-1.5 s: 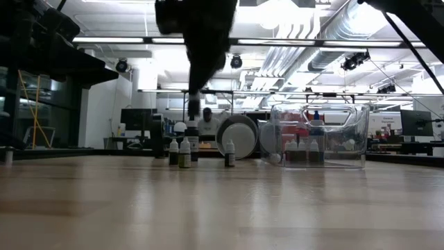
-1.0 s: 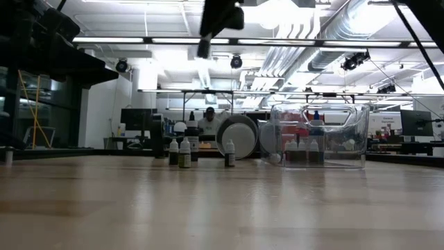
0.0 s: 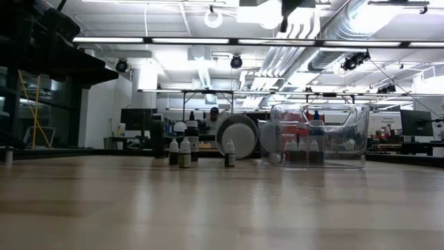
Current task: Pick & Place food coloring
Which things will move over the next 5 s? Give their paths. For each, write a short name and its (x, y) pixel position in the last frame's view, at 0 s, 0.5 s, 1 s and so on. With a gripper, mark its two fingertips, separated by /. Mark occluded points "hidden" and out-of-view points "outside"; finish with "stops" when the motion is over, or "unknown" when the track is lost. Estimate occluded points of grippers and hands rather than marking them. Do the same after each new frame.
small red food coloring bottle: (284, 20) (296, 58) (308, 96) (305, 116) (298, 132) (291, 148) (287, 152) stops
robot's right gripper: (282, 18)/(284, 19) (311, 59)/(314, 60) (309, 92)/(312, 93) (302, 119)/(305, 120) (294, 137)/(297, 137) (289, 141)/(292, 141) (284, 148)/(287, 148) (280, 147)/(288, 148) (281, 122)/(289, 124) (281, 70)/(288, 74) (262, 28)/(265, 33)

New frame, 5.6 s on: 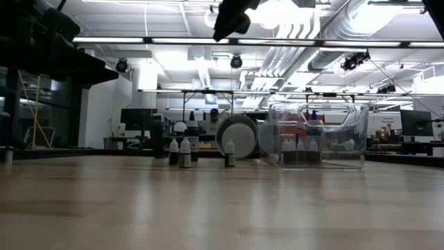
small yellow food coloring bottle: (185, 153) (185, 153) (185, 153) (185, 153) (185, 153) (185, 153) (185, 153) (185, 153) (185, 153) (185, 153) (187, 139)
robot's right gripper: (217, 31)/(216, 39) (194, 67)/(194, 74) (189, 114)/(194, 118) (179, 115)/(188, 120) (169, 136)/(188, 143) (177, 141)/(198, 147) (176, 140)/(198, 147) (175, 145)/(197, 152) (175, 148)/(193, 153) (181, 149)/(186, 151) (187, 145)/(191, 146)

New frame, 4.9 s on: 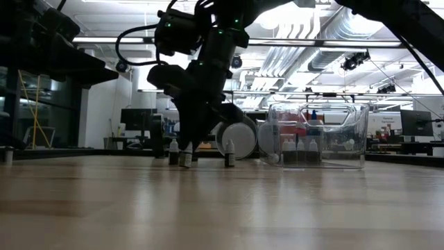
small yellow food coloring bottle: (187, 153) (187, 84) (238, 69) (285, 64) (314, 98) (312, 121) (308, 136) (301, 149) (300, 153) stops
robot's right gripper: (184, 149)/(188, 150) (186, 83)/(189, 85) (239, 49)/(241, 50) (286, 60)/(288, 60) (310, 96)/(313, 97) (309, 117)/(313, 118) (305, 134)/(308, 134) (299, 146)/(302, 146) (298, 148)/(303, 148) (296, 147)/(305, 147) (290, 127)/(299, 128)

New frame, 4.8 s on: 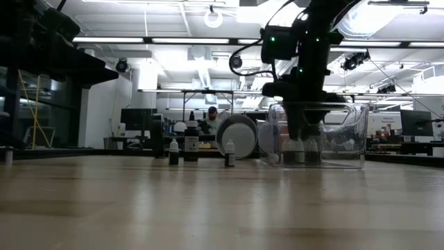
robot's right gripper: (293, 140)/(302, 141) (292, 96)/(300, 98) (271, 50)/(278, 56) (237, 27)/(242, 33) (196, 43)/(199, 48) (181, 80)/(184, 87) (182, 87)/(185, 92) (175, 122)/(176, 124) (177, 137)/(177, 137) (173, 142)/(175, 142) (173, 149)/(174, 148)

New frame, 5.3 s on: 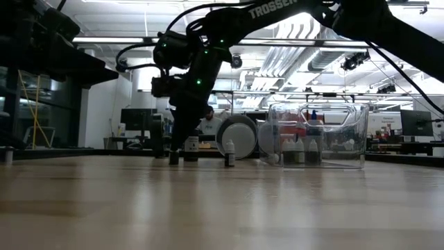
small dark food coloring bottle: (173, 153) (175, 152) (171, 133) (186, 81) (239, 39) (278, 44) (304, 73) (314, 108) (318, 135) (316, 148) (315, 152)
robot's right gripper: (173, 149)/(174, 148) (174, 149)/(175, 148) (170, 130)/(171, 130) (186, 78)/(187, 79) (237, 38)/(239, 38) (280, 32)/(282, 32) (304, 73)/(307, 75) (316, 112)/(319, 113) (318, 131)/(321, 131) (311, 146)/(314, 146) (312, 145)/(316, 146)

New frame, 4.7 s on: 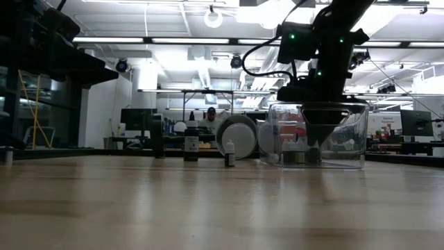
robot's right gripper: (312, 146)/(315, 146) (311, 145)/(316, 145) (311, 145)/(317, 145) (313, 146)/(319, 146) (313, 146)/(319, 146) (311, 134)/(317, 134) (307, 94)/(311, 96) (292, 50)/(298, 55) (252, 18)/(255, 26) (235, 34)/(235, 47) (231, 76)/(233, 84)

